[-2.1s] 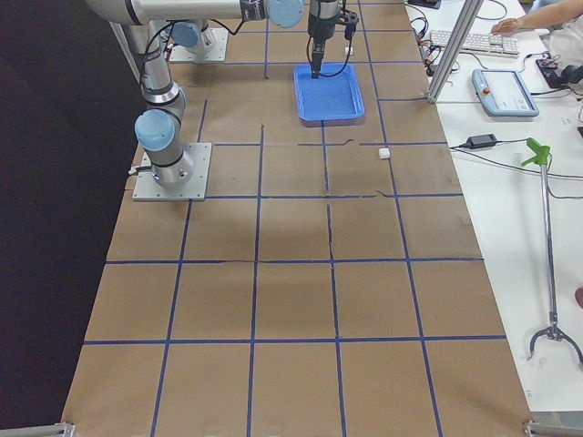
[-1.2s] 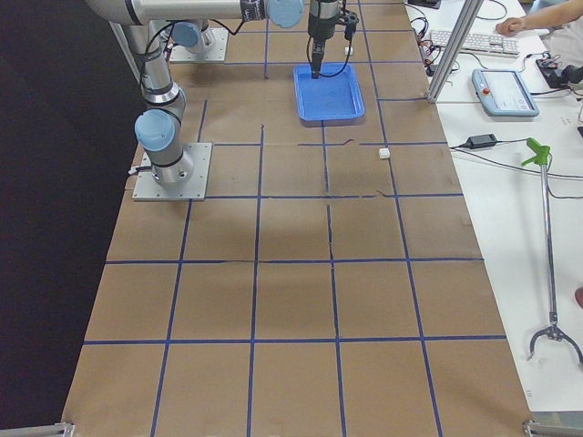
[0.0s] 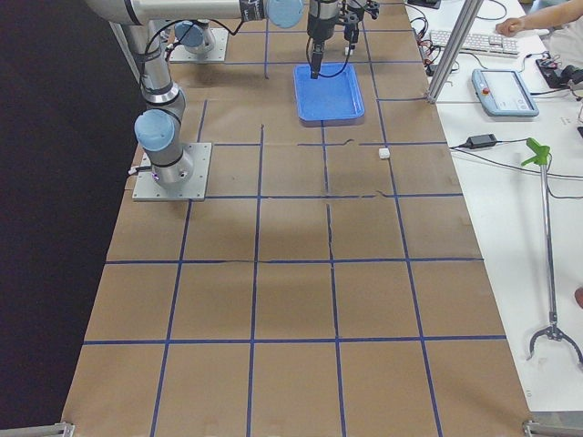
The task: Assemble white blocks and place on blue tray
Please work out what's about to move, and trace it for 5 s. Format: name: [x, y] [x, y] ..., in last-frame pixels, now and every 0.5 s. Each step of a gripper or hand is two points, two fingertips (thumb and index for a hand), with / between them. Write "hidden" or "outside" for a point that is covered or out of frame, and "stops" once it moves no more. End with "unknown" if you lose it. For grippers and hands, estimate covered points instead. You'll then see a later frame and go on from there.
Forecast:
white block: [349, 51] [349, 51] hidden hidden hidden hidden hidden [325, 89] stops
robot's left gripper: [349, 34]/[351, 45] [346, 43]/[348, 54] [347, 48]/[347, 53] [349, 43]/[347, 47] [342, 60]/[336, 63] [332, 79]/[325, 80] [329, 86]/[319, 87] [336, 72]/[316, 75] [324, 16]/[306, 23] outside outside
robot's right gripper: [316, 60]/[314, 78] [317, 62]/[325, 80] [327, 76]/[348, 90] [353, 89]/[380, 93] [376, 102]/[403, 101] [381, 119]/[408, 119] [379, 136]/[404, 136] [373, 145]/[396, 142] [371, 152]/[394, 148] [371, 153]/[391, 150] [376, 152]/[385, 150]

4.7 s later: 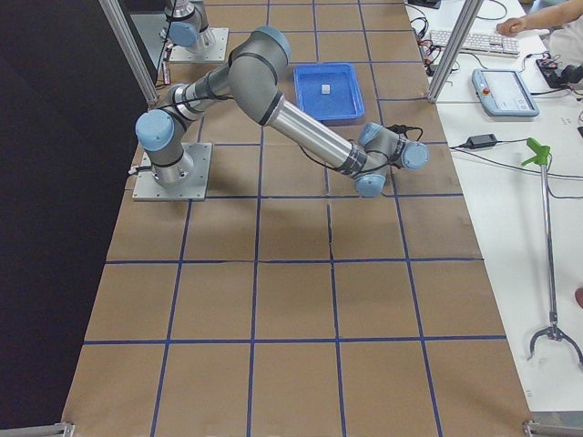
robot's right gripper: [371, 153]/[390, 150] [376, 151]/[385, 150] [380, 144]/[389, 143] [369, 123]/[379, 122] [350, 103]/[359, 103] [336, 89]/[345, 89] [325, 91]/[333, 91] [322, 93]/[329, 93] stops

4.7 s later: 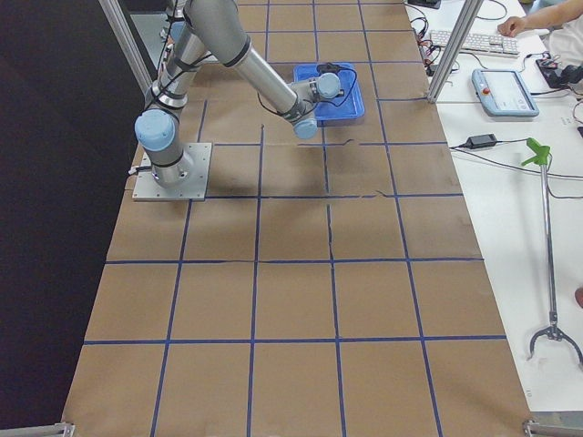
human hand: [501, 25]/[498, 31] [502, 24]/[499, 30] [503, 24]/[500, 29] [503, 22]/[498, 28] [499, 20]/[491, 27] [498, 21]/[489, 27] [497, 23]/[487, 28] [503, 21]/[495, 26] [516, 15]/[510, 20] [523, 15]/[517, 20] outside
robot's right gripper: [321, 93]/[329, 93] [320, 93]/[328, 93] [320, 93]/[328, 93] [320, 93]/[328, 93] [321, 93]/[328, 93] [321, 93]/[329, 94] [321, 93]/[328, 94] [321, 93]/[328, 93] [319, 93]/[330, 93] [320, 90]/[336, 91] [332, 80]/[353, 85]

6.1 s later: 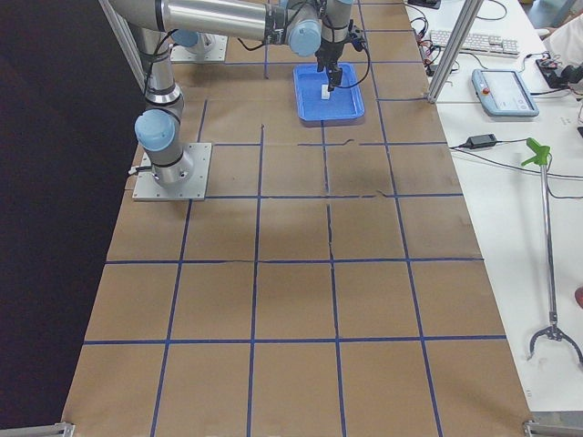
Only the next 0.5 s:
robot's right gripper: [320, 71]/[330, 90] [306, 66]/[309, 84]

